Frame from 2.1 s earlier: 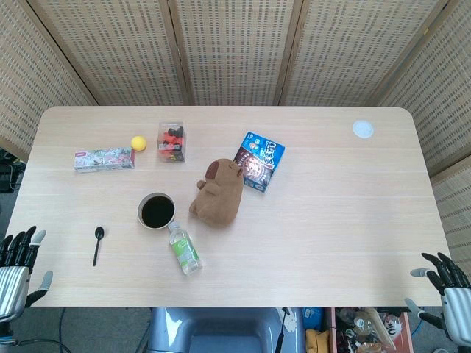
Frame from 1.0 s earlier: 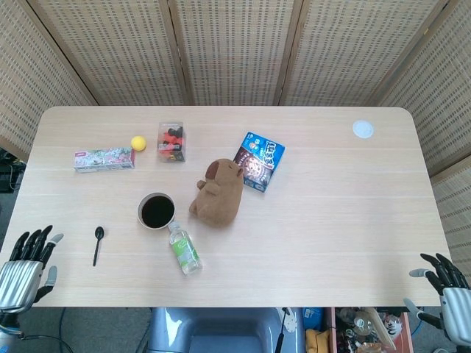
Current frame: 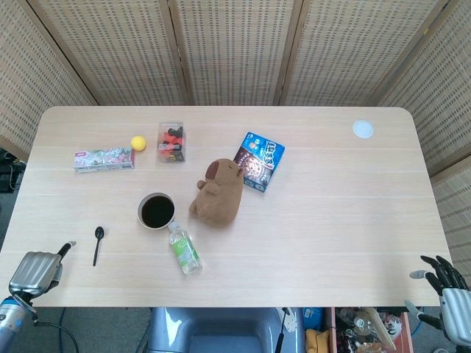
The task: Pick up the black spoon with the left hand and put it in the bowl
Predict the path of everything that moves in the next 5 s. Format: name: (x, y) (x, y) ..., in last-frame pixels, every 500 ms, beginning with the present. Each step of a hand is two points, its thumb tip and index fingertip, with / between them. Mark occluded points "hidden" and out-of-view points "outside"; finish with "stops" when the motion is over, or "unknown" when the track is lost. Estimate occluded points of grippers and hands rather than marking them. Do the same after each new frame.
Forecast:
black spoon: (98, 244) (98, 244) (98, 244) (98, 244) (101, 243) (111, 238) (119, 238) stops
left robot hand: (61, 265)/(74, 243) (68, 265)/(80, 246) (73, 259)/(85, 242) (79, 252)/(92, 234) (89, 246)/(100, 229) (106, 241)/(117, 225) (120, 242)/(132, 227) (120, 248)/(132, 232) (116, 246)/(129, 230) (111, 245)/(124, 227) (105, 236)/(116, 212)
right robot hand: (405, 301)/(410, 275) (406, 302)/(411, 276) (406, 302)/(411, 277) (409, 303)/(414, 277) (412, 305)/(417, 279) (414, 307)/(421, 281) (416, 307)/(422, 281) (415, 307)/(422, 281) (414, 307)/(420, 280) stops

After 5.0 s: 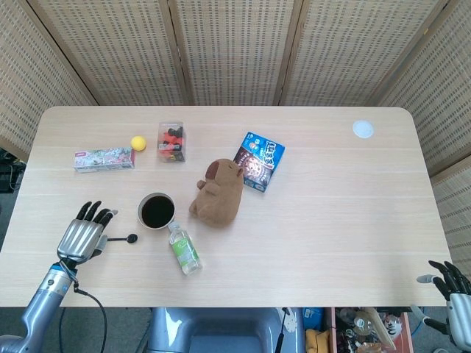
left robot hand: (105, 236)/(116, 212) (98, 236)/(106, 213) (92, 238)/(97, 220) (87, 240)/(91, 228) (87, 240)/(90, 229) (96, 240)/(99, 230) (104, 240)/(106, 233) (106, 241)/(107, 236) stops

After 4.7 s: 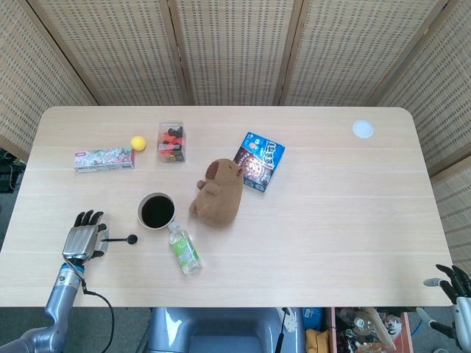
black spoon: (121, 240) (121, 240) (117, 235) (105, 225) (117, 214) (139, 212) (158, 213) (164, 209) (159, 206) stops
left robot hand: (107, 241)/(107, 238) (107, 242)/(107, 238) (101, 237)/(102, 232) (87, 223)/(89, 218) (107, 210)/(110, 205) (134, 205)/(138, 200) (156, 206)/(160, 201) (164, 202)/(169, 197) (161, 200)/(165, 195) stops

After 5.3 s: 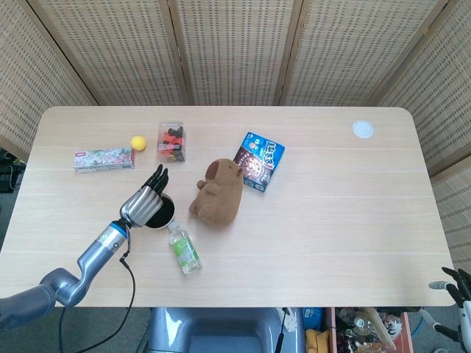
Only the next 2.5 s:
left robot hand: (155, 196)/(159, 192) (162, 204)/(167, 199) (155, 201)/(160, 196) (149, 202)/(159, 186) (127, 212)/(138, 184) (97, 239)/(100, 203)
right robot hand: (421, 310)/(429, 285) (421, 310)/(430, 285) (420, 310)/(427, 285) (419, 310)/(426, 284) (417, 306)/(424, 280) (413, 301)/(419, 276)

